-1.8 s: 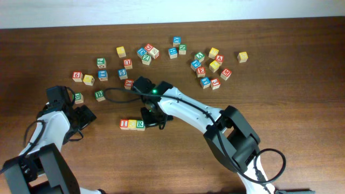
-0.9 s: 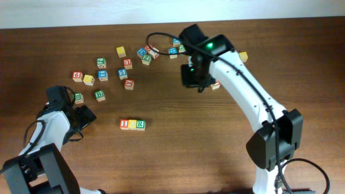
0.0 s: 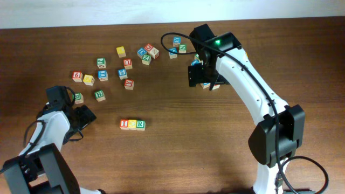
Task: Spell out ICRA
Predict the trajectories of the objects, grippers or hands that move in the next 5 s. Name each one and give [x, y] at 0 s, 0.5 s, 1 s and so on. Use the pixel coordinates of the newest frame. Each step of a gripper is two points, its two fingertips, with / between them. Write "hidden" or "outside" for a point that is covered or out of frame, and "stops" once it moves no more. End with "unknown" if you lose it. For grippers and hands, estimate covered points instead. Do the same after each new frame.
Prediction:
red letter A block: hidden hidden hidden [219, 60] [219, 60] [219, 60] hidden hidden hidden hidden [214, 66]
robot's right gripper: [195, 83]/[221, 81] [196, 83]/[222, 81] [196, 83]/[222, 81] [212, 47]/[212, 47] [232, 37]/[233, 37] [219, 54]/[223, 54] [215, 54]/[224, 56] [212, 61]/[220, 62] [215, 59]/[223, 60] [222, 54]/[223, 54] [215, 63]/[217, 63]

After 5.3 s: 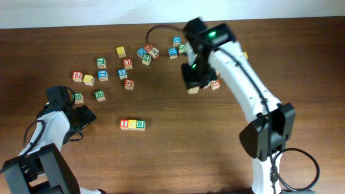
red letter A block: [193, 89] [178, 117] [174, 119] stops
robot's right gripper: [189, 87]/[192, 87] [174, 118]/[177, 117] [170, 119]/[174, 118] [168, 120]/[173, 119] [169, 118]/[173, 117] [169, 118]/[174, 116] [169, 116]/[175, 114] [166, 110]/[176, 108] [170, 107]/[180, 105] [174, 103]/[182, 102] [191, 109]/[191, 109]

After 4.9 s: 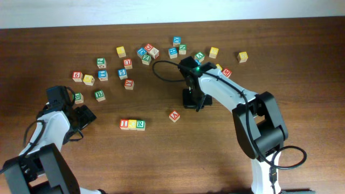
red letter A block: [174, 116] [171, 117] [169, 119] [161, 122] [155, 124] [151, 125] [149, 126] [148, 125] hidden hidden hidden
robot's right gripper: [194, 108]/[194, 108] [178, 117]/[178, 117] [176, 119]/[176, 119] [168, 121]/[168, 121] [160, 125]/[161, 125] [156, 123]/[156, 123] [158, 127]/[158, 127] [154, 130]/[154, 130] [159, 135]/[160, 135] [154, 135]/[154, 135] [152, 133]/[152, 133]

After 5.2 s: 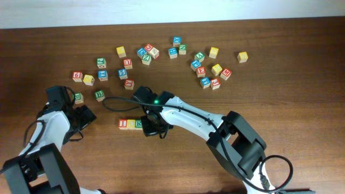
robot's right gripper: [152, 132]/[153, 132] [157, 133]/[157, 133] [154, 129]/[154, 129] [154, 128]/[155, 128] [168, 116]/[171, 116] [161, 117]/[181, 112] stops

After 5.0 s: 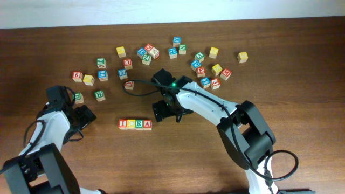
robot's right gripper: [160, 117]/[182, 111] [160, 117]/[182, 111] [155, 98]/[177, 92] [161, 93]/[184, 88] [166, 82]/[188, 68] [231, 85]/[257, 76] [226, 119]/[250, 110] [225, 131]/[249, 121] [229, 124]/[256, 114] stops

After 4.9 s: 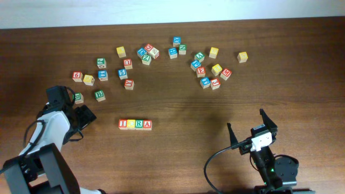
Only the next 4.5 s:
robot's left gripper: [69, 137]/[90, 120] [69, 137]/[89, 120] [55, 123]/[78, 104] [60, 109]/[86, 94] [68, 110]/[95, 101] [76, 117]/[103, 111] [78, 126]/[104, 118] [82, 126]/[110, 121] stops

